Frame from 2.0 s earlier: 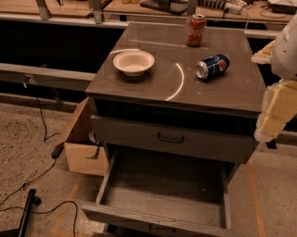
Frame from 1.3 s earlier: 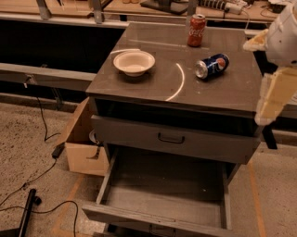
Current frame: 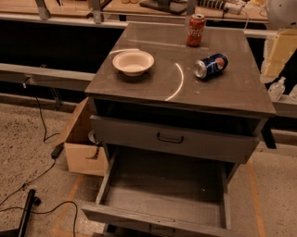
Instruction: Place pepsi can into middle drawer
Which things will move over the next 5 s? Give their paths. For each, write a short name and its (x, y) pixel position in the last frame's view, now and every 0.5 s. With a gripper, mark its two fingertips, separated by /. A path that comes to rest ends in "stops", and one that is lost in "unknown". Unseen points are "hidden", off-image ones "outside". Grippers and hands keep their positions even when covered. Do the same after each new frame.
blue pepsi can: (213, 66) (213, 66) (213, 66) (213, 66) (213, 66) (213, 66) (213, 68) (217, 65) (219, 57) (219, 51) (217, 50)
robot gripper: (247, 4)/(265, 81) (255, 7)/(270, 75) (247, 16)/(264, 74) (232, 27)/(251, 76) (219, 36)/(237, 80) (206, 45)/(224, 84) (200, 60)/(211, 83) (202, 57)/(213, 78) (204, 50)/(214, 69) (204, 42)/(213, 62) (203, 42)/(213, 63)

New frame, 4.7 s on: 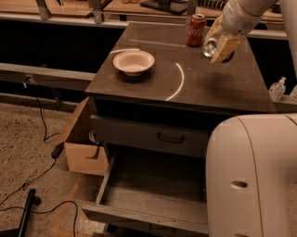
blue pepsi can: (218, 50) (216, 53) (211, 62) (208, 76) (205, 90) (202, 106) (199, 125) (201, 157) (201, 168) (190, 178) (179, 187)
robot gripper: (203, 42)/(213, 62) (202, 44)/(211, 66) (200, 49)/(208, 77) (197, 63)/(206, 91) (194, 77)/(204, 105) (191, 92)/(201, 121) (189, 109)/(194, 143) (193, 142)/(192, 173) (194, 154)/(190, 181) (184, 164)/(180, 189) (174, 174)/(169, 196)

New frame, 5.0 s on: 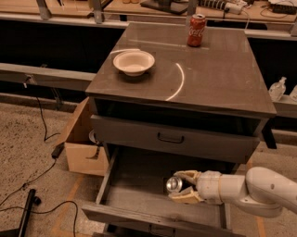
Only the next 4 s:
blue pepsi can: (179, 187) (172, 194) (164, 193) (160, 189) (161, 183) stops
robot gripper: (174, 174)/(169, 196) (167, 181)/(163, 201) (161, 180)/(156, 199) (158, 176)/(152, 195) (161, 165)/(151, 205) (168, 164)/(157, 204) (177, 163)/(168, 188) (187, 167)/(183, 177) (196, 175)/(195, 178)

